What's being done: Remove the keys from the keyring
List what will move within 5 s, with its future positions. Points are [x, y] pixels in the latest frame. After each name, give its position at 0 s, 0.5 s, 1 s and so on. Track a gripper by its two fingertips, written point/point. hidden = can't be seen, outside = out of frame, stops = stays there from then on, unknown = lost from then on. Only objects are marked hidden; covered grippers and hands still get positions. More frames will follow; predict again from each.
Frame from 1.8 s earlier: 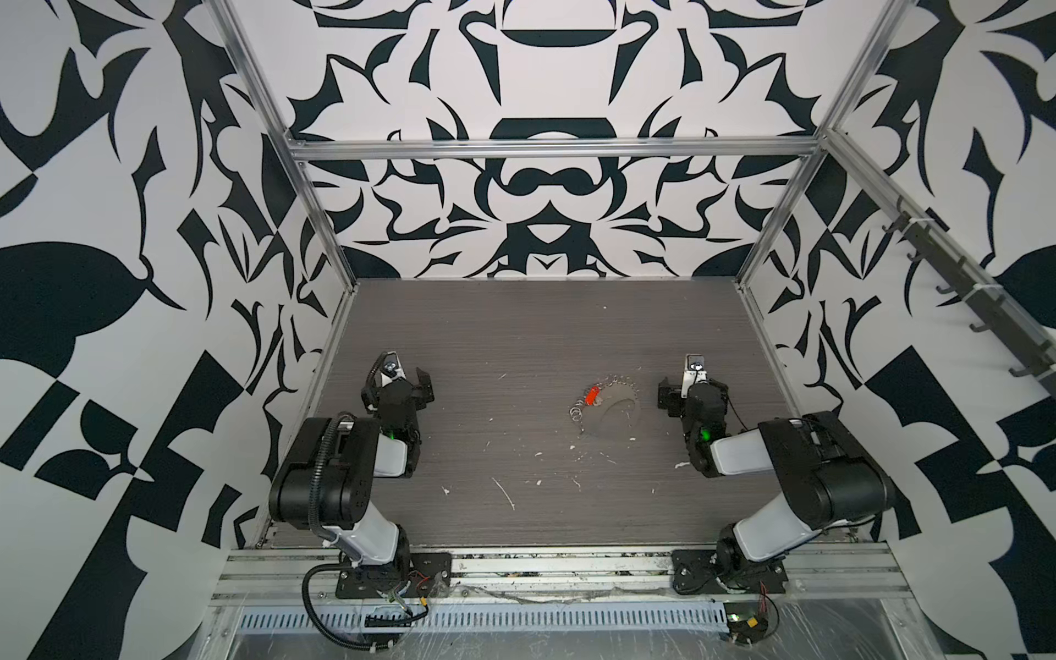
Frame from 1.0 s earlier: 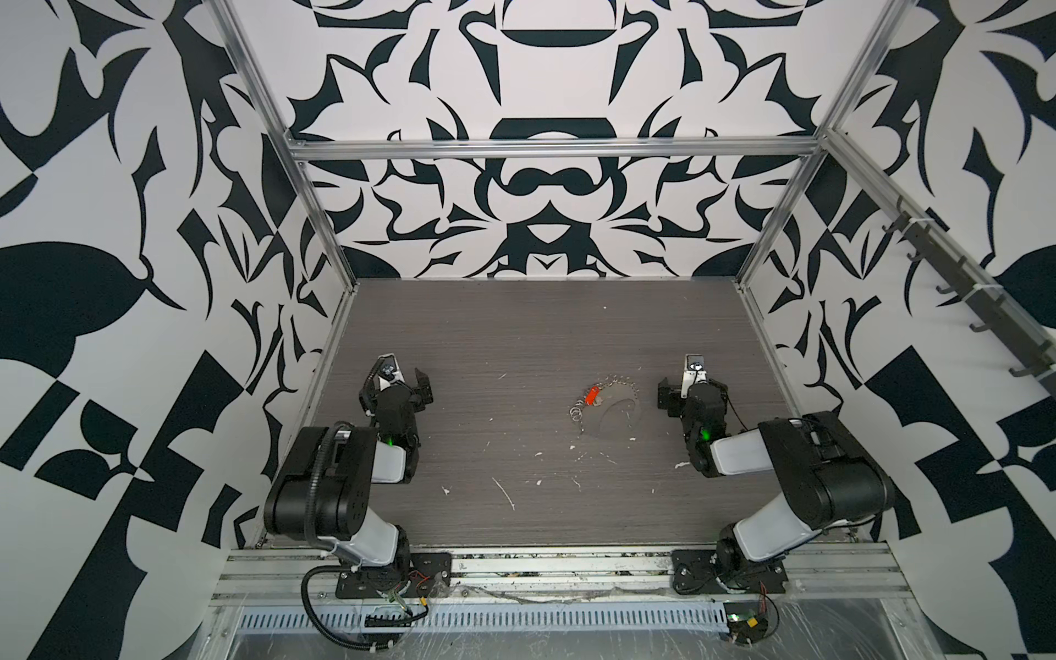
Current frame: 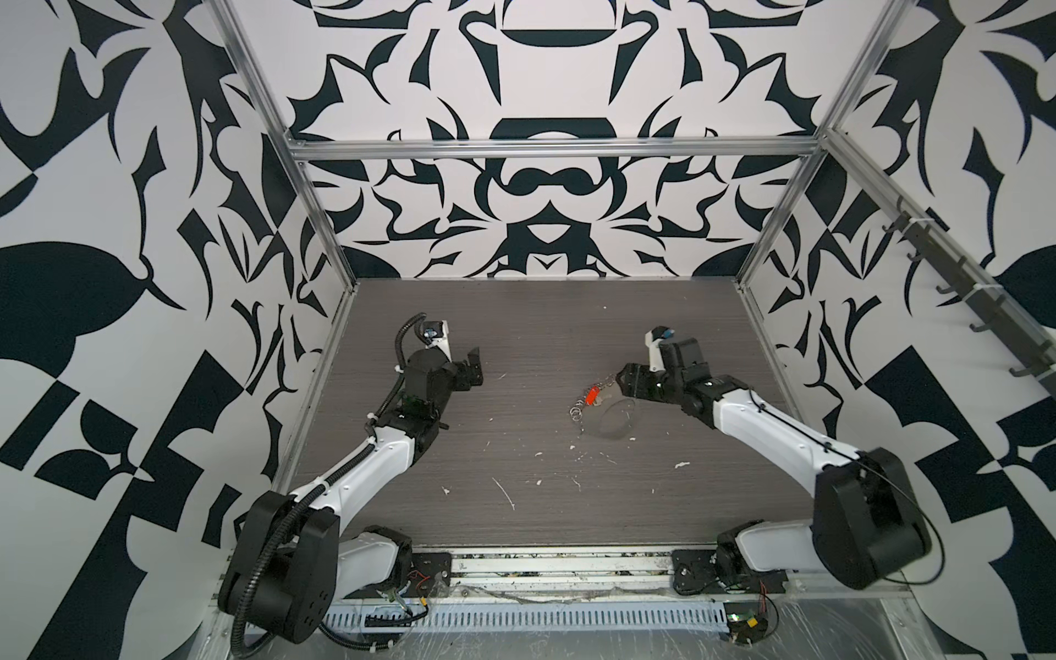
large metal keyring with small rings: [606, 408] [606, 408] [606, 408] [606, 408] [606, 408] [606, 408] [612, 409] [605, 404] [599, 397] [603, 389] [605, 384]
red-headed key: [592, 396] [592, 396] hidden hidden [589, 401] [591, 400] hidden hidden hidden [602, 360] [604, 354]
left gripper: [454, 351]/[477, 348] [492, 381]/[509, 378] [495, 383]/[512, 380] [495, 383]/[512, 380] [495, 381]/[513, 378] [497, 379]/[516, 375] [512, 378]/[529, 376] [536, 373]/[551, 385] [557, 370]/[567, 388] [571, 372]/[578, 383] [579, 371]/[587, 378]
right gripper: [620, 373]/[632, 366] [585, 385]/[592, 369] [580, 398]/[590, 386] [581, 400]/[592, 393] [582, 401]/[591, 398] [585, 400]/[593, 396] [590, 391]/[597, 388] [594, 380]/[598, 375] [597, 370]/[597, 362] [601, 360]/[598, 352] [604, 354]/[601, 346]

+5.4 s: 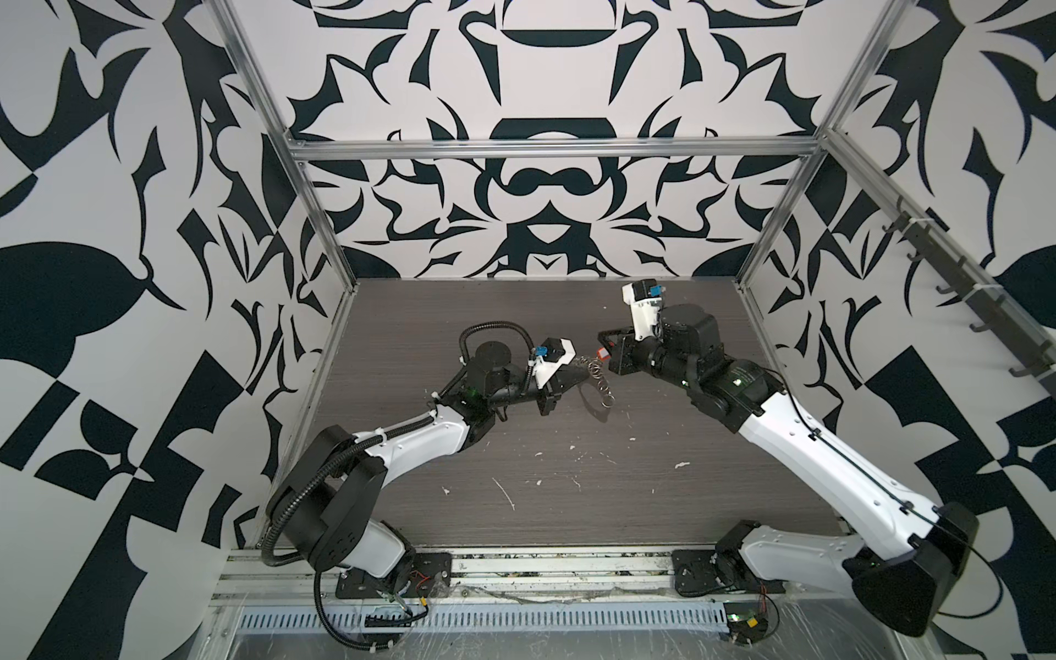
large metal keyring with small rings: [596, 389] [604, 393] [612, 389] [606, 393] [607, 392] [615, 387] [617, 386] [611, 388] [603, 391] [597, 393] [573, 395]
red-headed key: [606, 353] [604, 356] [606, 356] [605, 356] [605, 356] [607, 355] [607, 355] [607, 355] [610, 363] [614, 376] [585, 393]
left gripper: [586, 363]/[591, 373] [592, 366]/[594, 375] [593, 367]/[595, 375] [592, 368]/[592, 376] [592, 369]/[592, 375] [593, 369]/[595, 374] [595, 366]/[597, 372] [595, 363]/[596, 369] [591, 364]/[592, 370] [586, 370]/[586, 375] [567, 376]/[567, 381]
right gripper: [606, 353]/[602, 345] [606, 356]/[601, 346] [607, 356]/[602, 346] [607, 356]/[602, 346] [609, 356]/[604, 346] [610, 355]/[606, 345] [610, 355]/[606, 345] [610, 355]/[606, 345] [616, 364]/[609, 349] [625, 380]/[615, 356] [601, 372]/[611, 355]

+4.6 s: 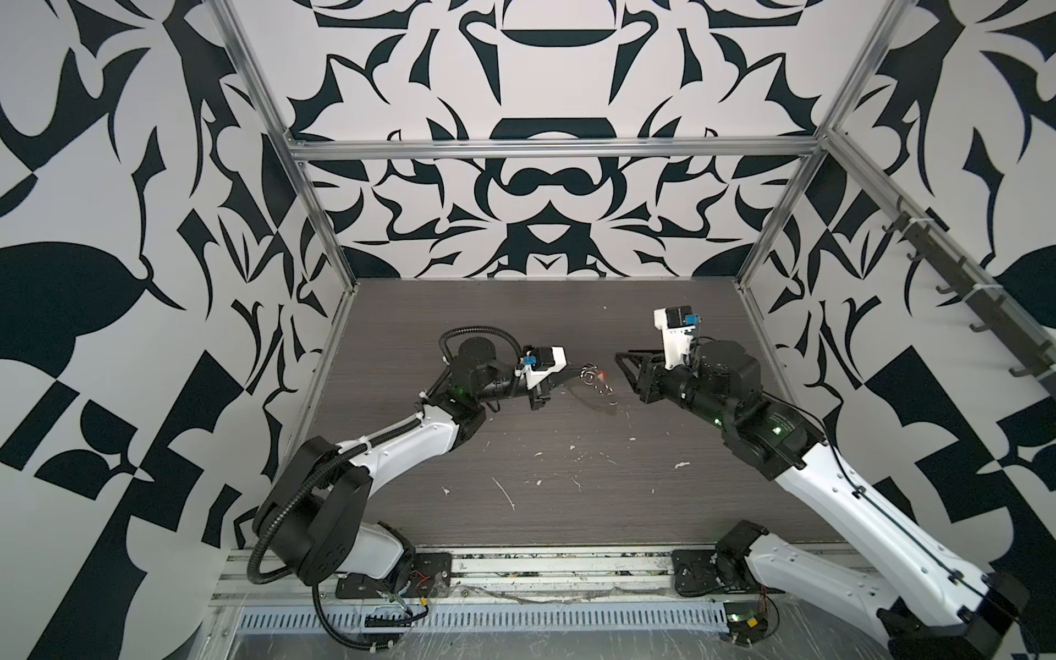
large metal keyring with small rings: [589, 389] [569, 396] [553, 439] [548, 445] [547, 433] [551, 436] [554, 441] [551, 437] [546, 431] [552, 422] [558, 409]
red-headed key: [601, 380] [581, 396] [557, 446] [552, 450] [551, 441] [555, 443] [557, 446] [557, 432] hidden [566, 408] [568, 398]
left gripper: [579, 368]/[579, 373] [564, 378]/[564, 383] [549, 415]/[549, 420] [547, 421]/[547, 426] [549, 414]/[549, 419] [549, 415]/[549, 420] [549, 418]/[549, 423] [549, 416]/[549, 422] [547, 412]/[547, 420] [546, 403]/[546, 416] [543, 382]/[542, 400]
right gripper: [630, 386]/[615, 355] [594, 368]/[610, 355] [571, 406]/[582, 386] [555, 428]/[565, 404] [547, 443]/[557, 417] [555, 436]/[567, 413] [558, 421]/[567, 406] [554, 421]/[559, 413] [553, 420]/[556, 415] [558, 410]/[560, 405] [564, 398]/[566, 393]

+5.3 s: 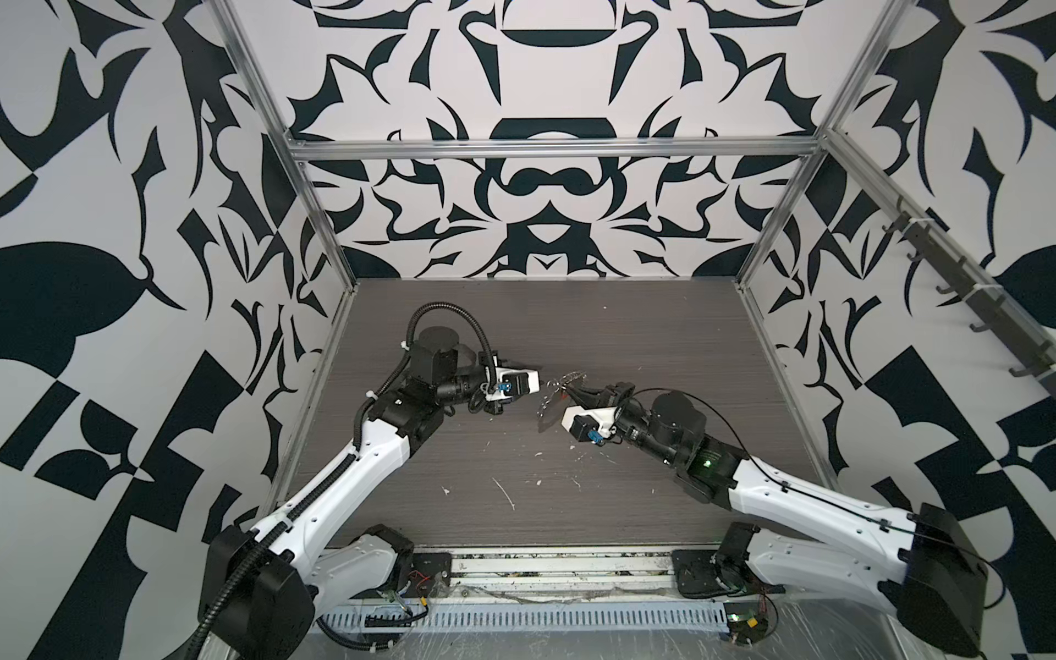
large metal keyring with small rings: [558, 401] [559, 407] [558, 406] [560, 403] [561, 401] [558, 401] [556, 415] [558, 423] [559, 422] [560, 417] [562, 413]
left gripper: [540, 366]/[538, 386] [549, 354]/[548, 373] [556, 364]/[555, 381] [558, 369]/[558, 381] [558, 372]/[558, 381] [554, 370]/[554, 380] [558, 358]/[558, 372] [566, 366]/[565, 381] [569, 376]/[568, 389] stops

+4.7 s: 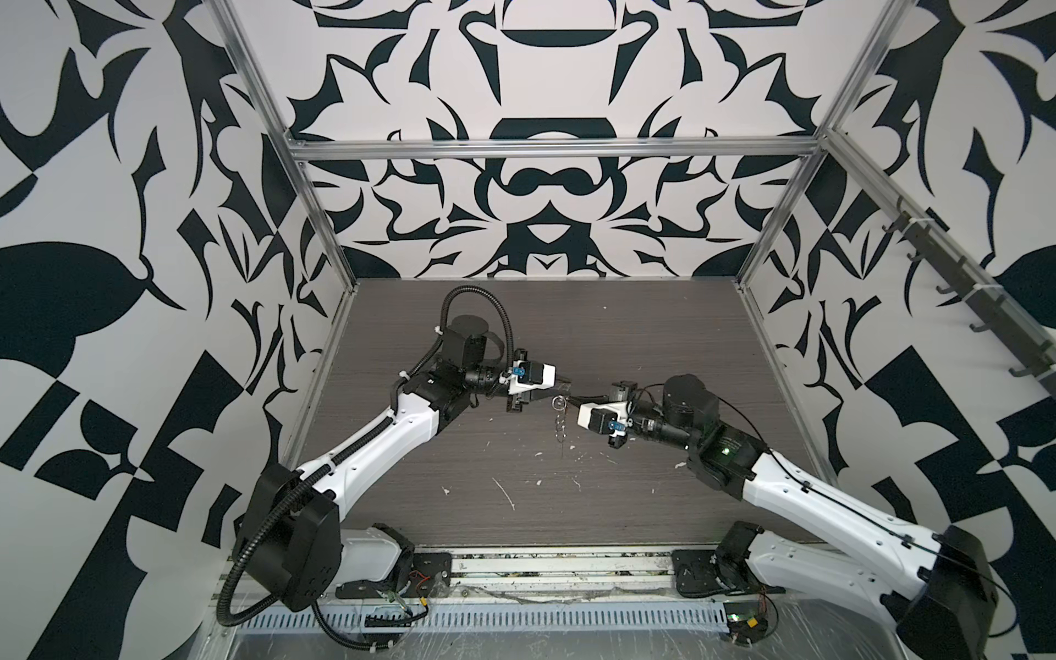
large metal keyring with small rings: [561, 414] [562, 413] [565, 408] [568, 404] [568, 400] [566, 396] [567, 390] [566, 382] [561, 376] [561, 383] [556, 387]
right gripper: [569, 403]/[571, 398] [569, 398]/[571, 394] [570, 394]/[572, 390] [571, 391]/[573, 387] [571, 388]/[573, 384] [571, 384]/[573, 380] [576, 387]/[582, 374] [578, 394]/[587, 371] [563, 413]/[576, 377] [561, 416]/[577, 377] [575, 408]/[592, 369]

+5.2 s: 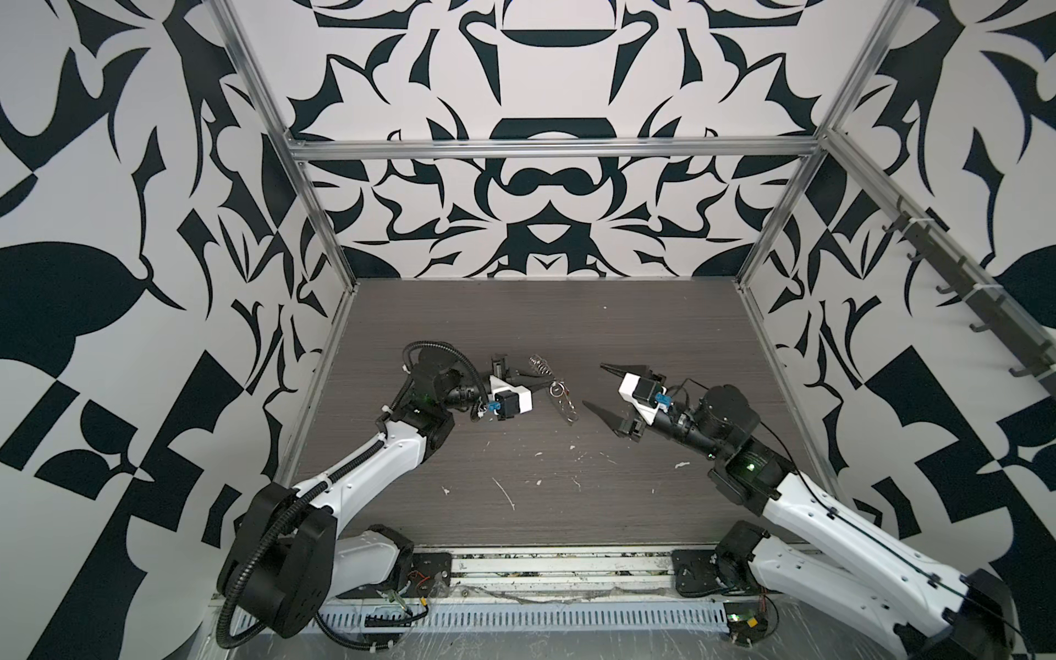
large metal keyring with small rings: [553, 389] [549, 427] [549, 447] [548, 457] [548, 456] [549, 451] [551, 446] [554, 441] [556, 436] [561, 431] [566, 427]
red-headed key: [566, 403] [559, 441] [563, 450] [552, 473] [550, 477] [552, 472] [556, 464] [561, 453] [566, 442] [569, 437] [573, 431]
left gripper: [553, 378]/[553, 383] [550, 417]/[550, 422] [549, 442]/[549, 447] [546, 455]/[546, 460] [546, 456]/[546, 461] [546, 457]/[546, 462] [548, 452]/[548, 457] [552, 444]/[552, 449] [556, 436]/[556, 441] [560, 427]/[560, 433] [565, 419]/[565, 426]
right gripper: [582, 403]/[601, 365] [574, 421]/[585, 388] [566, 437]/[573, 411] [565, 447]/[572, 423] [559, 473]/[569, 451] [556, 472]/[566, 455] [557, 465]/[566, 452] [561, 455]/[568, 445] [566, 444]/[571, 437] [569, 439]/[573, 433] [571, 434]/[575, 428]

